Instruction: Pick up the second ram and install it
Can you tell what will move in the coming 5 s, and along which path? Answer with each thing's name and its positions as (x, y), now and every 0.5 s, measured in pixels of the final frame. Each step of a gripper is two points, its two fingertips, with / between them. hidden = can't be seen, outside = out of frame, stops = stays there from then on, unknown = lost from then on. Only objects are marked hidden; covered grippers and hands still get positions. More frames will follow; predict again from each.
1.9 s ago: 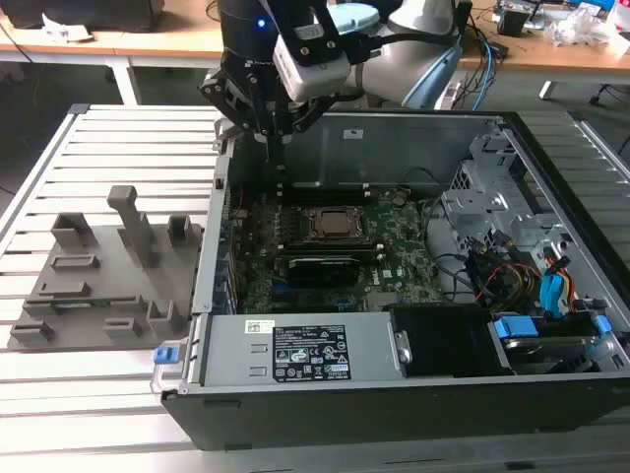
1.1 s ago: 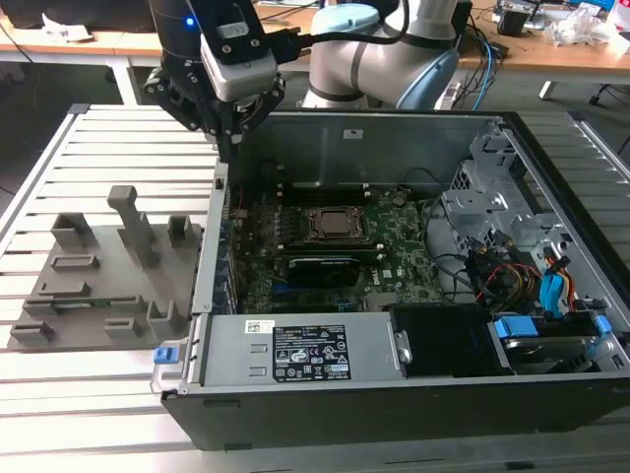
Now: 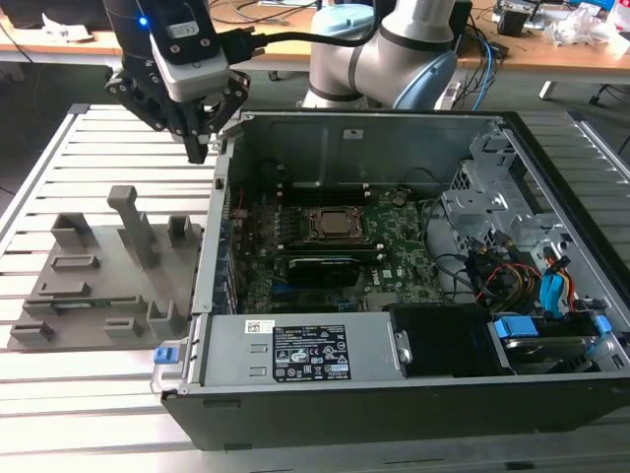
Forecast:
gripper: (194, 173)/(193, 172) (178, 173)/(177, 173) (167, 173)/(166, 173) (154, 174)/(154, 174) (144, 174)/(143, 174) (133, 174)/(132, 174) (120, 175)/(120, 175) (111, 175)/(111, 175) (103, 175)/(102, 175) (94, 175)/(93, 175) (86, 176)/(85, 176)

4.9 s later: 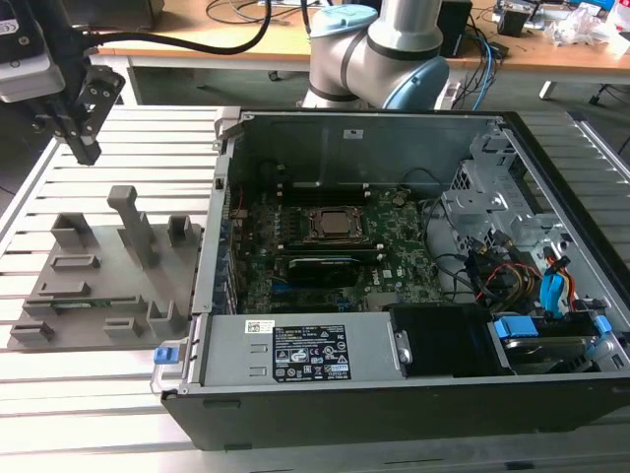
gripper: (87, 176)/(87, 176) (82, 176)/(82, 176) (79, 176)/(78, 176) (70, 176)/(69, 176) (65, 177)/(64, 177) (59, 177)/(58, 177) (51, 177)/(50, 177) (46, 177)/(46, 177) (38, 178)/(37, 178) (29, 178)/(28, 178) (21, 178)/(21, 178)

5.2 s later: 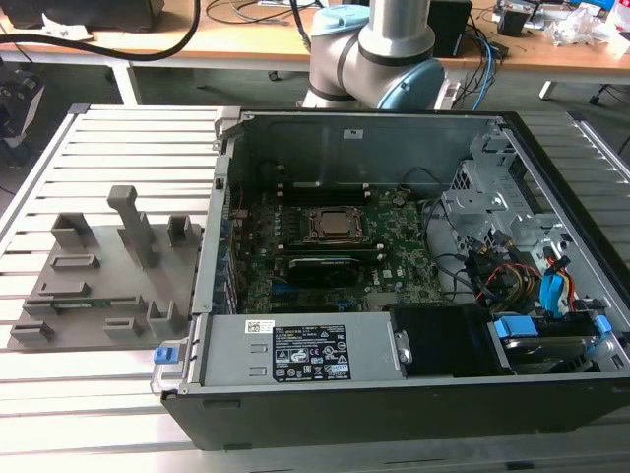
gripper: (21, 179)/(21, 178) (23, 179)/(23, 179) (30, 180)/(29, 180) (31, 183)/(31, 183) stops

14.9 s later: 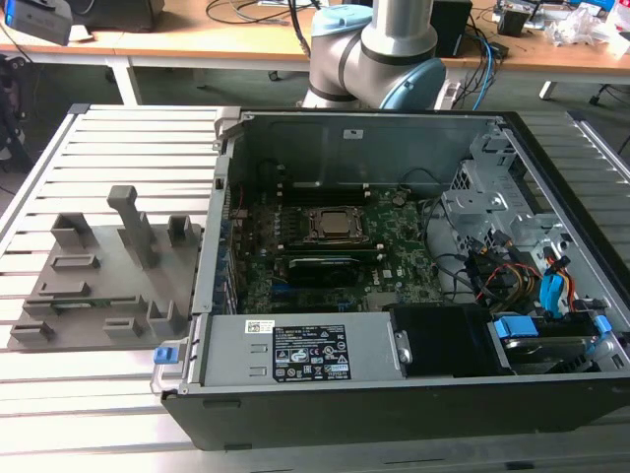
gripper: (22, 186)/(22, 186) (22, 186)/(22, 186) (22, 186)/(22, 187) (22, 185)/(21, 188) (27, 182)/(19, 196) (32, 190)/(24, 203) (35, 194)/(27, 208) (37, 198)/(30, 212) (39, 201)/(32, 215) (41, 204)/(33, 217) (42, 206)/(35, 220)

